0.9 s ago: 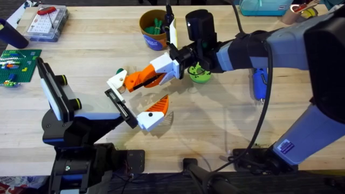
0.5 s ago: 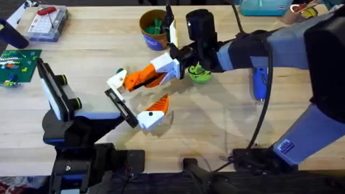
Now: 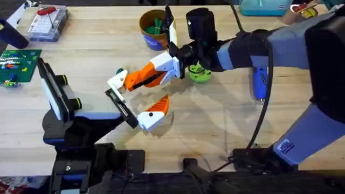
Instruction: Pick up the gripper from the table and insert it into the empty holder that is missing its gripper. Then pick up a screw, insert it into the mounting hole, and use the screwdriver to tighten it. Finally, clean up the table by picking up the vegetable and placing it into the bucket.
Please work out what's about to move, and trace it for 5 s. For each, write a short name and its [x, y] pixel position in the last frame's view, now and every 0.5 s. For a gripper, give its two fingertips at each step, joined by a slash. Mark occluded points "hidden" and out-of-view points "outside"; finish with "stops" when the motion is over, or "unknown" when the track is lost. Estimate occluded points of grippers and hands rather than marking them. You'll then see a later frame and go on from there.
orange gripper finger: [139, 79] [139, 79] [138, 77] [138, 81] [138, 82] [139, 83] [144, 87] stops
left gripper: [151, 71]/[168, 94] [153, 72]/[169, 95] [153, 71]/[168, 95] [154, 75]/[171, 101] [155, 77]/[172, 102] [156, 78]/[172, 104] [160, 84]/[175, 112] [162, 87]/[176, 114] stops
right gripper: [137, 80]/[143, 86] [137, 79]/[143, 86] [135, 78]/[142, 84] [134, 82]/[141, 88] [133, 84]/[140, 89] [132, 82]/[140, 88] [127, 77]/[142, 86] [131, 72]/[145, 82] [149, 43]/[155, 58] [167, 25]/[185, 36] [204, 38]/[214, 40]

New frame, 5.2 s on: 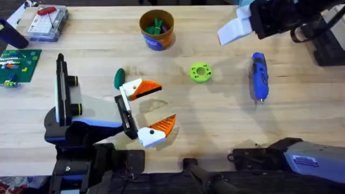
right gripper: [219, 43]/[225, 42] [205, 67]/[211, 67] [202, 79]/[207, 77] [201, 79]/[206, 77] [200, 79]/[205, 77] [201, 79]/[205, 76] [203, 78]/[206, 75] [203, 74]/[206, 72] stops

